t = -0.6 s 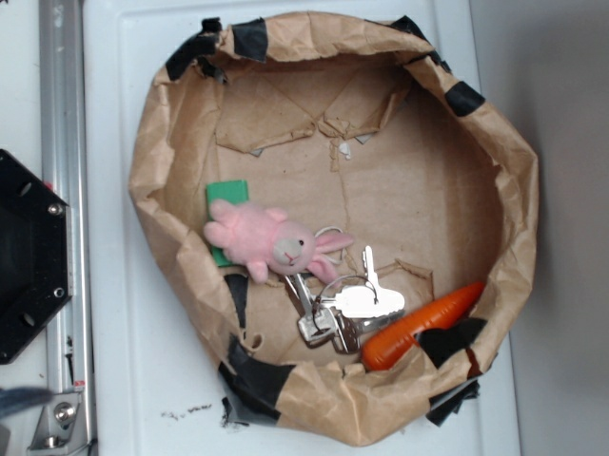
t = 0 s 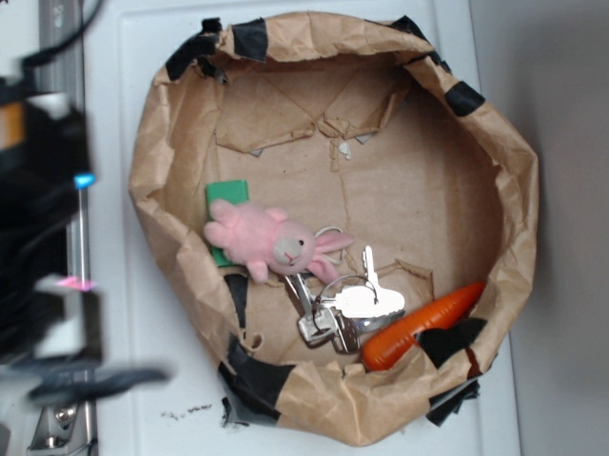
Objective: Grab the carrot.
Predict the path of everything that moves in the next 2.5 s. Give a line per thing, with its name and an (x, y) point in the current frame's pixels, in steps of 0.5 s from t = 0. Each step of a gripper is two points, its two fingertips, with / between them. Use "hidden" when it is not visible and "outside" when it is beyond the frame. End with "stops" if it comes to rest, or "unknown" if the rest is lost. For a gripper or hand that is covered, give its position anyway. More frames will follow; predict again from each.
orange toy carrot: (421, 326) (421, 326) (421, 326) (406, 323) (391, 321) (376, 319)
black robot gripper: (14, 294)/(76, 309) (215, 275)/(276, 291) (314, 283)/(375, 300) (326, 297)/(385, 313) (338, 311)/(395, 326) (350, 325)/(405, 339)

